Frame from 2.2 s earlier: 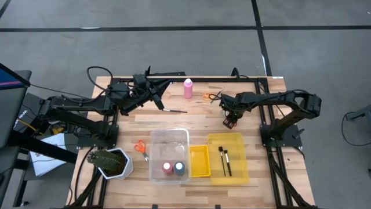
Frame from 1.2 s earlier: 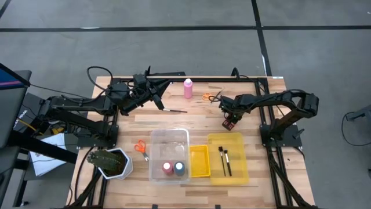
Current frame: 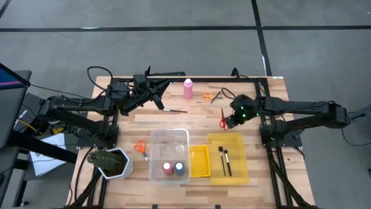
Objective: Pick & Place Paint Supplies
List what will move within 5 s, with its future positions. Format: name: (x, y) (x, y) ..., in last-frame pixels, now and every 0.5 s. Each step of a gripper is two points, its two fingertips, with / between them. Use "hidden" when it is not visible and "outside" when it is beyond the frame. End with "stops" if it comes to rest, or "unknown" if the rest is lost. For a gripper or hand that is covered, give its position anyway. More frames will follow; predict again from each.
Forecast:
red-handled scissors: (223, 120) (215, 136) (207, 152) (201, 159) (198, 161) stops
robot's left gripper: (169, 79)/(170, 81) (170, 83)/(172, 85) (171, 88)/(173, 90) (172, 91)/(173, 93) (172, 92)/(173, 94) (172, 92)/(173, 94) (172, 92)/(173, 94) (172, 92)/(173, 94) (172, 92)/(173, 94) (168, 89)/(170, 91) (150, 82)/(152, 83)
robot's right gripper: (226, 124)/(226, 124) (224, 143)/(224, 143) (212, 156)/(212, 156) (204, 166)/(204, 166) (202, 165)/(202, 165) (202, 164)/(202, 164) (201, 164)/(202, 164) (199, 163)/(201, 162) (199, 159)/(201, 157) (211, 130)/(213, 129) (222, 107)/(224, 105)

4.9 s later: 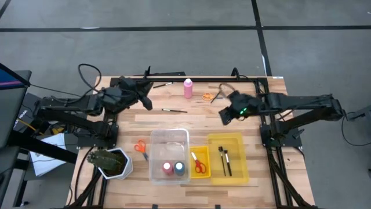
orange-handled scissors: (142, 150) (142, 150) (142, 150) (142, 150) (142, 150) (142, 149) (143, 148) (144, 146) (144, 145) stops
robot's left gripper: (151, 80)/(153, 82) (149, 98)/(151, 100) (145, 128)/(146, 130) (144, 139)/(143, 141) (144, 141)/(144, 144) (144, 142)/(144, 144) (145, 139)/(144, 141) (144, 136)/(145, 138) stops
robot's right gripper: (219, 112)/(221, 111) (226, 100)/(228, 99) (226, 103)/(228, 102) (226, 105)/(228, 103) (227, 109)/(229, 107) stops

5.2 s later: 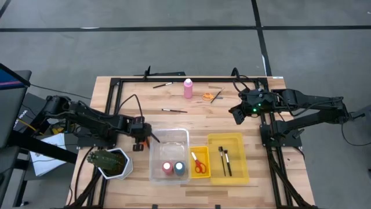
robot's left gripper: (146, 136)/(146, 138) (144, 134)/(145, 136) (146, 131)/(147, 134) (146, 133)/(146, 136) (146, 133)/(146, 137) (145, 133)/(146, 136) (145, 134)/(145, 138) (146, 132)/(146, 135) (139, 132)/(140, 135) (139, 134)/(140, 137) (141, 135)/(143, 138)

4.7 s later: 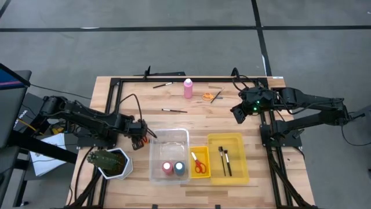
orange-handled scissors: (143, 138) (143, 136) (145, 135) (145, 135) (145, 135) (146, 136) (146, 135) (146, 136) (146, 131) (149, 114) (152, 96)
robot's left gripper: (140, 134)/(141, 137) (143, 133)/(145, 135) (143, 131)/(146, 133) (146, 126)/(148, 129) (146, 131)/(146, 134) (146, 133)/(146, 136) (145, 136)/(145, 137) (144, 139)/(144, 139) (145, 134)/(145, 134) (143, 121)/(143, 121) (149, 97)/(149, 97)

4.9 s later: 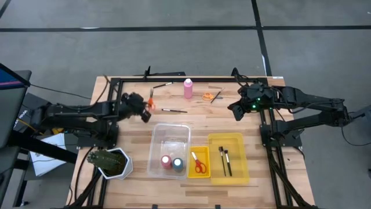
orange-handled scissors: (151, 101) (166, 86) (185, 85) (193, 85) (199, 86) (201, 86) (202, 86) (204, 87) (208, 99) (216, 112) (211, 131)
robot's left gripper: (147, 103)/(147, 103) (163, 86)/(163, 86) (182, 85)/(182, 85) (190, 86)/(190, 86) (195, 87)/(195, 87) (197, 87)/(197, 87) (199, 90)/(199, 90) (196, 88)/(197, 89) (169, 77)/(172, 80) (150, 79)/(153, 82) (159, 91)/(161, 95)
robot's right gripper: (228, 107)/(229, 106) (218, 105)/(220, 103) (205, 101)/(208, 97) (203, 95)/(206, 91) (203, 93)/(207, 89) (203, 93)/(207, 89) (203, 92)/(205, 90) (204, 92)/(204, 92) (212, 105)/(212, 105) (219, 120)/(219, 120) (214, 136)/(214, 136)

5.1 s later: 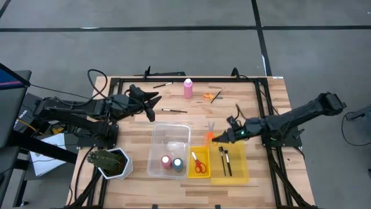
orange-handled scissors: (209, 135) (202, 157) (200, 162) stops
robot's left gripper: (159, 93)/(162, 96) (159, 93)/(162, 97) (160, 98)/(162, 101) (160, 99)/(163, 103) (160, 99)/(162, 103) (161, 100)/(163, 104) (166, 112)/(166, 112) (164, 121)/(164, 121) (162, 126)/(162, 126) (157, 114)/(157, 114) (151, 106)/(151, 106)
robot's right gripper: (212, 141)/(212, 141) (205, 165)/(206, 165) (203, 166)/(203, 166) (203, 167)/(204, 167) (202, 166)/(203, 165) (201, 163)/(204, 162) (207, 150)/(208, 150) (209, 148)/(209, 148) (209, 147)/(209, 147) (214, 145)/(214, 145) (244, 162)/(244, 162)

